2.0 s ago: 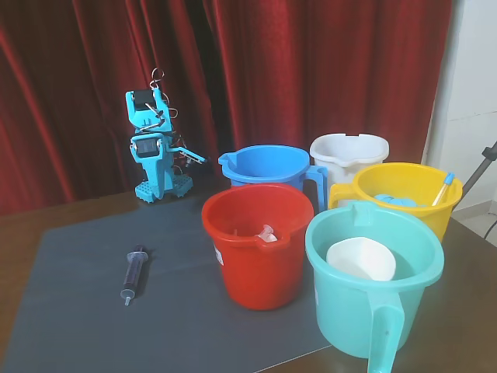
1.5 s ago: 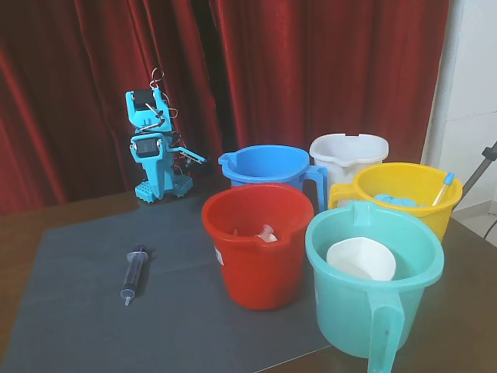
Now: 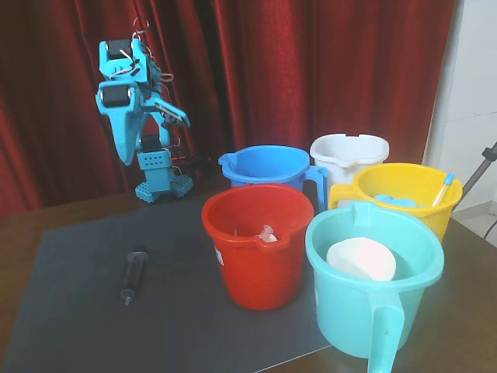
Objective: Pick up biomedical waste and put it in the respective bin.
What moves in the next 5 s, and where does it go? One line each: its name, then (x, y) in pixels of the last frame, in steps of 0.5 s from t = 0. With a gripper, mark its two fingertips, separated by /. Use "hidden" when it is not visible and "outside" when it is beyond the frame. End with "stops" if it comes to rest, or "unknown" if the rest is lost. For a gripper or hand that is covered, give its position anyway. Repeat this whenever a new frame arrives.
syringe with dark barrel: (134, 274) (134, 274) (134, 274) (134, 274) (134, 274) (134, 274) (134, 274) (134, 274) (136, 273) (137, 270) (138, 255)
gripper: (129, 167)/(129, 166) (137, 214)/(137, 214) (140, 224)/(137, 224) (128, 267)/(105, 270) (126, 267)/(102, 271) (148, 269)/(120, 277) (147, 272)/(117, 280) (148, 292)/(117, 300) (149, 294)/(128, 299) (148, 293)/(146, 294) (144, 277)/(142, 277)

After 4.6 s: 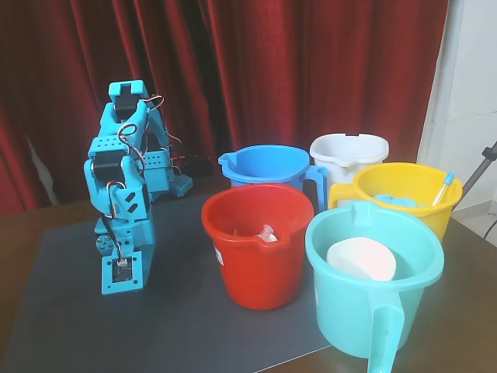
syringe with dark barrel: (137, 269) (138, 252) (151, 207) (224, 155) (235, 155) (246, 154) (257, 153) (252, 156) (249, 199) (262, 251) (262, 251)
gripper: (148, 293)/(145, 294) (143, 266)/(140, 267) (160, 228)/(157, 229) (243, 181)/(240, 182) (273, 183)/(271, 184) (290, 167)/(288, 169) (279, 181)/(277, 182) (283, 181)/(280, 182) (263, 188)/(260, 190) (270, 193)/(255, 200) (183, 96)/(182, 96)

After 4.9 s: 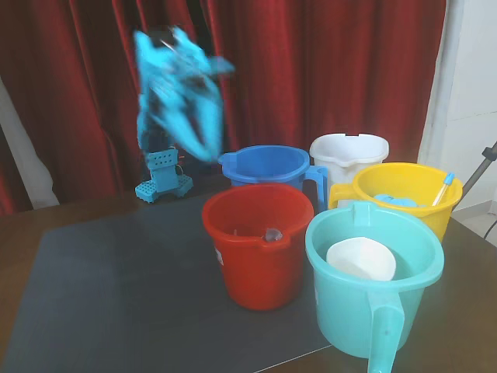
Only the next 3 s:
gripper: (210, 158)/(209, 158) (154, 28)/(154, 27) (142, 125)/(142, 125) (151, 183)/(151, 183) (156, 201)/(156, 201) stops

